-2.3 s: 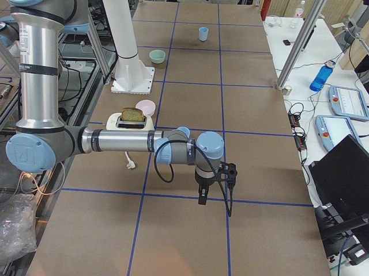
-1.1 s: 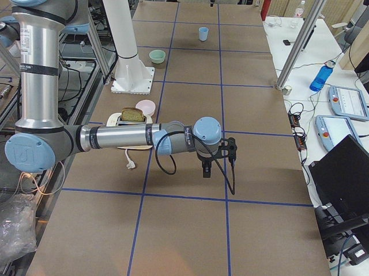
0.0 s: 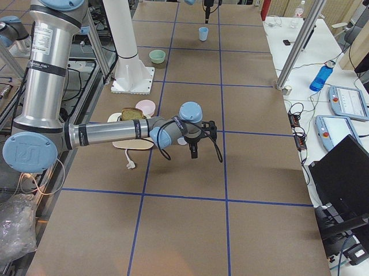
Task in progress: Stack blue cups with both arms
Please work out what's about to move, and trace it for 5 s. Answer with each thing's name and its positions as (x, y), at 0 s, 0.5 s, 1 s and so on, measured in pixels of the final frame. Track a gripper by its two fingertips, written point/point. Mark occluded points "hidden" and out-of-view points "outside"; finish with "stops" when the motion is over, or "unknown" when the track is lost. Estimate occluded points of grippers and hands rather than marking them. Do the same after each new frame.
light blue cup: (203, 34) (203, 34) (203, 34) (204, 34) (205, 34) (206, 39) (208, 49) (208, 56) (208, 63) (207, 66) hidden
light blue cup: (183, 136) (183, 136) (183, 136) (183, 136) (183, 136) (183, 136) (183, 136) (183, 136) (183, 136) (182, 135) (189, 127)
left gripper: (194, 158)/(194, 155) (193, 156)/(193, 152) (194, 155)/(194, 151) (193, 154)/(193, 151) (193, 154)/(193, 150) (192, 152)/(192, 148) (190, 150)/(190, 144) (188, 148)/(188, 141) (186, 146)/(186, 138) (186, 142)/(186, 137) (193, 133)/(193, 129)
right gripper: (206, 24)/(206, 22) (205, 28)/(205, 26) (204, 31)/(204, 28) (204, 31)/(204, 29) (205, 31)/(205, 29) (207, 36)/(207, 34) (208, 45)/(208, 43) (207, 53)/(208, 51) (206, 60)/(207, 58) (206, 63)/(206, 61) (206, 66)/(206, 63)

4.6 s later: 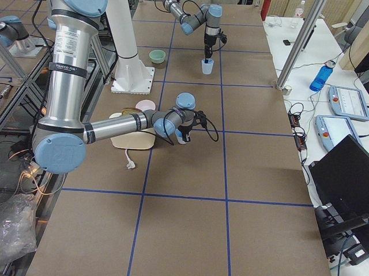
light blue cup: (207, 67) hidden hidden hidden hidden (206, 78) stops
light blue cup: (182, 135) (190, 126) (197, 116) (201, 105) (204, 93) (207, 81) (205, 71) (206, 69) stops
left gripper: (186, 141)/(186, 137) (194, 132)/(194, 128) (201, 122)/(201, 119) (205, 110)/(205, 107) (208, 97)/(208, 94) (211, 85)/(211, 82) (207, 75)/(207, 72) (207, 72)/(208, 69) stops
right gripper: (206, 63)/(206, 61) (206, 66)/(206, 64) (206, 69)/(206, 66) (207, 64)/(207, 62) (208, 58)/(208, 55) (210, 51)/(210, 48) (216, 40)/(216, 37) (217, 36)/(217, 33) (218, 32)/(218, 29) stops

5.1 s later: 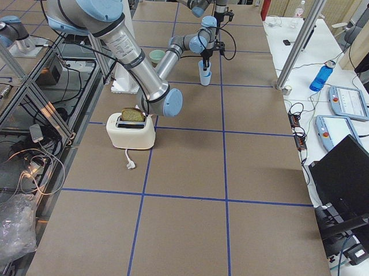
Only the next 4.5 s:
light blue cup: (205, 68) (205, 71) (205, 73) stops
left gripper: (205, 70)/(206, 68) (206, 71)/(207, 69) (207, 72)/(208, 69) (208, 74)/(209, 70) (216, 79)/(217, 76) (225, 86)/(225, 82) (233, 112)/(234, 108) (239, 138)/(240, 134) (226, 161)/(227, 158) (213, 184)/(214, 181)
right gripper: (218, 31)/(218, 28) (218, 31)/(218, 28) (218, 31)/(218, 28) (218, 31)/(218, 28) (219, 28)/(219, 25) (221, 24)/(221, 22) outside outside outside outside

